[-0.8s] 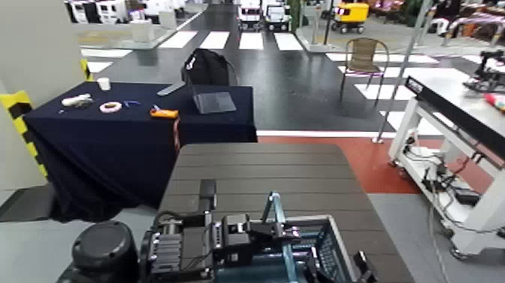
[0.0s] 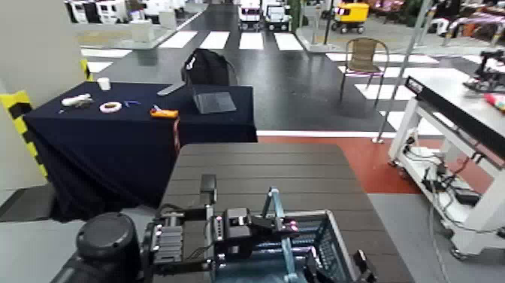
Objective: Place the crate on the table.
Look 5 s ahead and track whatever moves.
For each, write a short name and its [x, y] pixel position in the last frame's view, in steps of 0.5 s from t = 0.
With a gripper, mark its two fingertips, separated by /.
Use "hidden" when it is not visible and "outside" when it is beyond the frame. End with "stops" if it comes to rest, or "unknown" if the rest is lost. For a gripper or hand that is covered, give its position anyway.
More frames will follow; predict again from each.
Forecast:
blue plastic crate with handle: [280, 255] [280, 245] [280, 237] [283, 235] [295, 227] [288, 228] [290, 230] [292, 232] [290, 234] [287, 235] [285, 236]
robot's left gripper: [296, 226]/[297, 226] [296, 211]/[296, 211] [298, 200]/[299, 199] [304, 196]/[304, 195] [308, 189]/[308, 188] [308, 189]/[308, 188] [307, 195]/[307, 194] [305, 199]/[305, 198] [304, 206]/[305, 203] [294, 212]/[298, 195] [266, 197]/[278, 182]

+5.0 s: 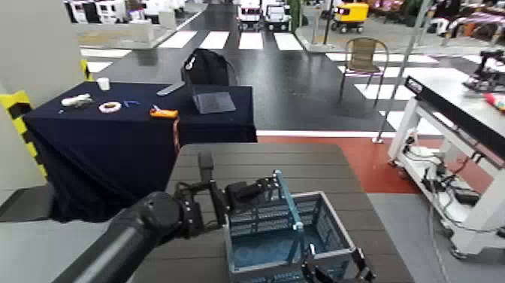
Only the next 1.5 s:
robot's left gripper: [266, 197]/[278, 182] [228, 180]/[251, 171] [185, 179]/[218, 176] [154, 204]/[195, 203]

